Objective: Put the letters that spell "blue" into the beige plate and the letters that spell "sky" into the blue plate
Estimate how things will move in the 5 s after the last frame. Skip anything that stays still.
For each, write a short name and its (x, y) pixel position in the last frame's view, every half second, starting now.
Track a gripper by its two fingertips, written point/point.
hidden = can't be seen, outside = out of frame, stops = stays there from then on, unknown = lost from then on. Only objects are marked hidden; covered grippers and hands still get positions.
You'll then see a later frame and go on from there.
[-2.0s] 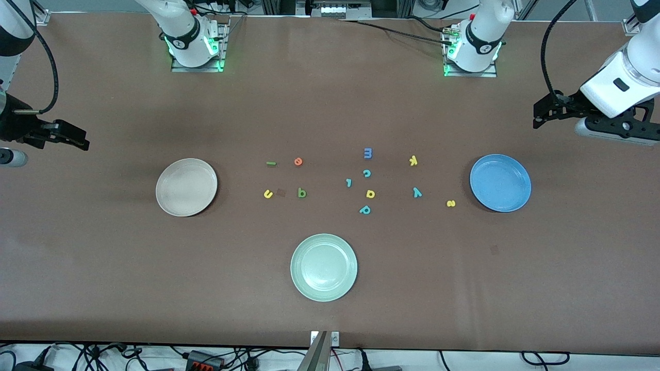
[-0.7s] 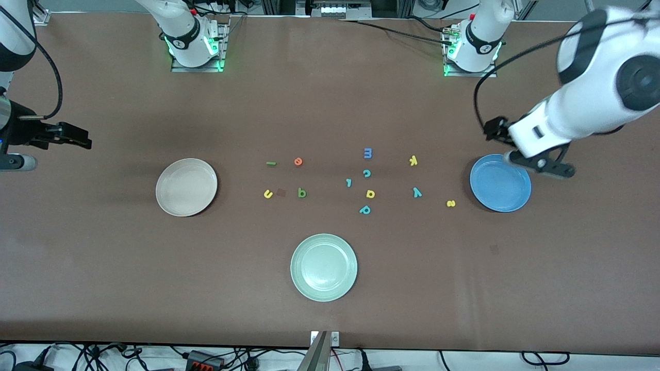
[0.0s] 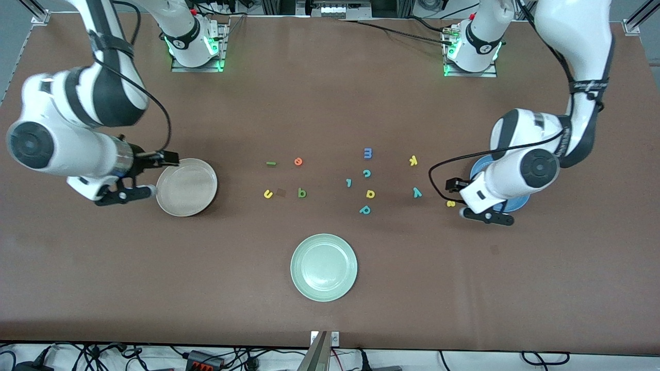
yellow letter s: (451, 203) hidden hidden hidden hidden hidden hidden hidden hidden (487, 193) (487, 193)
robot's left gripper: (452, 190)/(481, 195) (435, 196)/(462, 200) (434, 199)/(453, 203) (438, 203)/(453, 206) (442, 205)/(449, 206) (444, 205)/(452, 207) (482, 185)/(490, 187) (467, 181)/(491, 189) (406, 178)/(433, 187) (402, 194)/(425, 199) (407, 197)/(416, 199)
robot's right gripper: (142, 168)/(174, 163) (210, 177)/(239, 173) (250, 171)/(277, 170) (251, 168)/(275, 155) (257, 164)/(274, 145) (262, 169)/(271, 152) (266, 167)/(270, 158) (267, 164)/(269, 161) (262, 170)/(263, 168) (217, 187)/(219, 185) (189, 181)/(191, 179)

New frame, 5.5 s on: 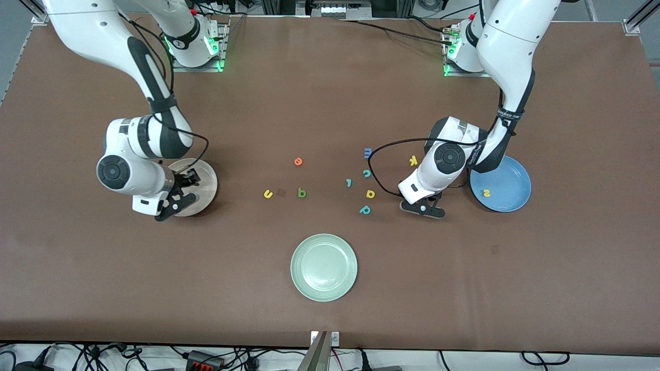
robot's left gripper: (411, 197)/(415, 197) (417, 191)/(420, 192) (409, 187)/(427, 191) (409, 190)/(423, 193) (411, 191)/(418, 192) (446, 196)/(453, 199) (490, 186)/(497, 188) (476, 172)/(494, 178) (431, 159)/(456, 169) (403, 155)/(428, 160) (405, 155)/(426, 159)
robot's right gripper: (182, 192)/(196, 184) (213, 196)/(239, 185) (249, 195)/(275, 188) (251, 190)/(271, 199) (256, 187)/(272, 197) (259, 189)/(271, 196) (263, 191)/(269, 195) (264, 195)/(270, 199) (224, 188)/(231, 192) (195, 178)/(202, 180) (192, 174)/(201, 177)

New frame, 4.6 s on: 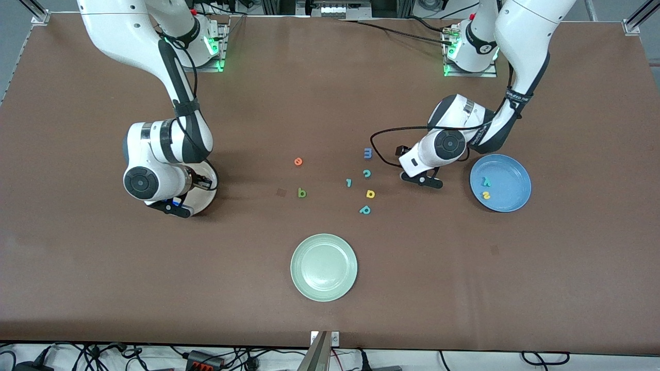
robot's left gripper: (403, 155)/(428, 161) (407, 156)/(424, 160) (414, 159)/(419, 160) (415, 159)/(418, 160) (406, 163)/(424, 167) (403, 164)/(421, 168) (399, 168)/(418, 172) stops
robot's right gripper: (195, 177)/(202, 179) (189, 175)/(202, 178) (222, 176)/(250, 178) (278, 167)/(305, 162) (294, 162)/(311, 159) (291, 163)/(307, 159) (294, 162)/(303, 160) (287, 171)/(295, 170) (218, 193)/(226, 193) (170, 191)/(178, 191) (167, 188)/(182, 188)

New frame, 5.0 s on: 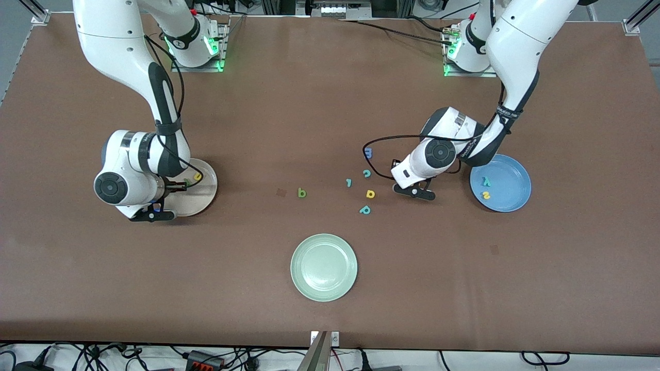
robot's left gripper: (399, 171)/(416, 174) (402, 172)/(415, 175) (402, 172)/(415, 175) (403, 172)/(415, 175) (406, 173)/(413, 175) (405, 174)/(413, 176) (399, 179)/(415, 182) (402, 178)/(420, 182) (405, 177)/(424, 181) (409, 180)/(427, 184) (414, 182)/(422, 184)
robot's right gripper: (168, 188)/(181, 187) (193, 201)/(222, 197) (254, 195)/(281, 193) (279, 189)/(303, 189) (290, 194)/(313, 193) (292, 195)/(311, 195) (296, 197)/(310, 196) (300, 197)/(307, 197) (272, 205)/(280, 205) (211, 198)/(219, 197) (193, 179)/(200, 178)

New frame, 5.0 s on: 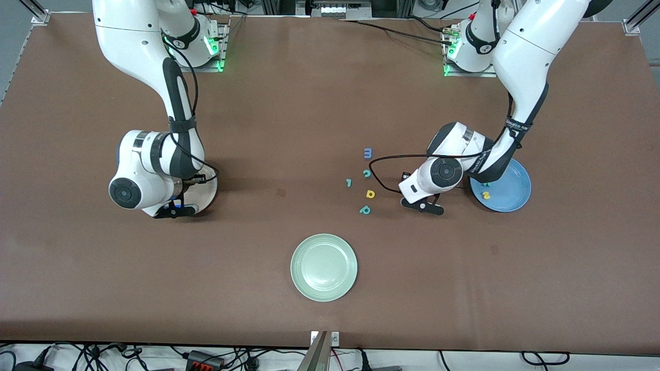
robot's left gripper: (414, 182)/(422, 184) (426, 182)/(433, 184) (466, 177)/(474, 178) (488, 172)/(497, 174) (501, 157)/(531, 164) (529, 153)/(569, 162) (547, 145)/(590, 150) (539, 141)/(579, 143) (542, 140)/(583, 142) stops
robot's right gripper: (192, 179)/(200, 178) (191, 186)/(198, 185) (185, 187)/(204, 185) (160, 185)/(188, 183) (141, 191)/(172, 189) (135, 197)/(167, 194) (93, 188)/(130, 189) (47, 166)/(87, 168) (40, 153)/(81, 155) (51, 137)/(90, 139) (55, 135)/(94, 135)

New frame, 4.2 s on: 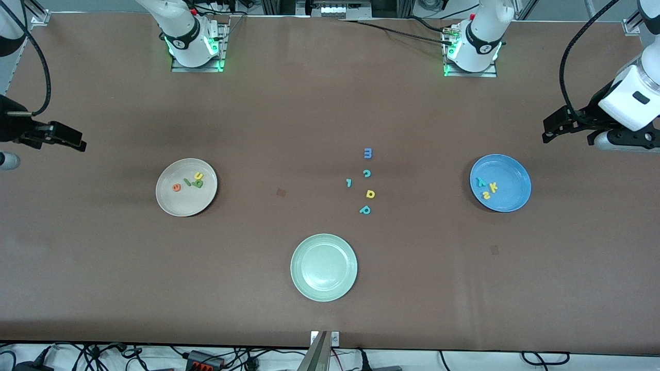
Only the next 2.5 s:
robot's left gripper: (544, 140)/(586, 142) (544, 140)/(586, 142) (544, 139)/(585, 141) (543, 139)/(584, 141) (532, 136)/(574, 139) (530, 135)/(572, 139)
robot's right gripper: (44, 146)/(83, 149) (54, 135)/(92, 136) (55, 135)/(94, 135) (51, 138)/(91, 138) (46, 137)/(85, 138) (42, 136)/(81, 137)

